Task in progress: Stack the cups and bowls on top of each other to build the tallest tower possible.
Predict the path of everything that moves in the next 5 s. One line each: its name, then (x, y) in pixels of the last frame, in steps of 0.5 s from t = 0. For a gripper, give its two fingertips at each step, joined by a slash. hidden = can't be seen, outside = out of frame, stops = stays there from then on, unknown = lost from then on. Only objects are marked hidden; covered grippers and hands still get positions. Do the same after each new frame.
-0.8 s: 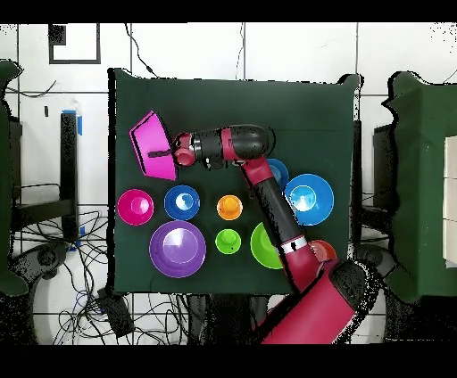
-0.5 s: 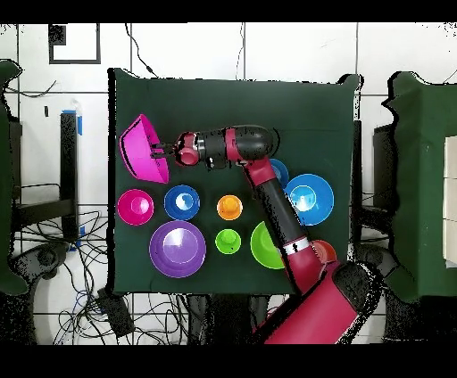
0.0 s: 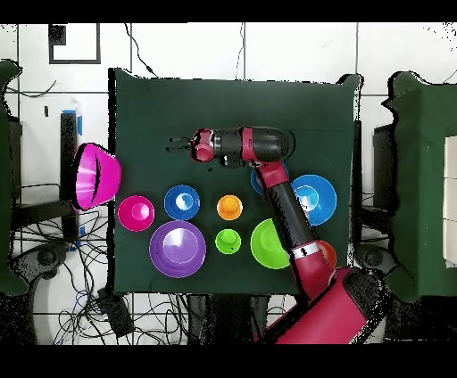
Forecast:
large magenta bowl: (96, 176) (115, 185) (112, 168) stops
small pink bowl: (136, 213) (136, 213) (136, 213) (136, 213) (136, 213) (136, 213) (138, 217) (141, 222) stops
robot gripper: (166, 149)/(169, 140) (166, 150)/(169, 140) (166, 149)/(169, 139) (166, 144)/(169, 135) (154, 148)/(158, 141) (118, 177)/(123, 169) (115, 212)/(117, 203) (146, 231)/(146, 221) (177, 218)/(178, 208) (187, 214)/(189, 204) (187, 217)/(189, 207)

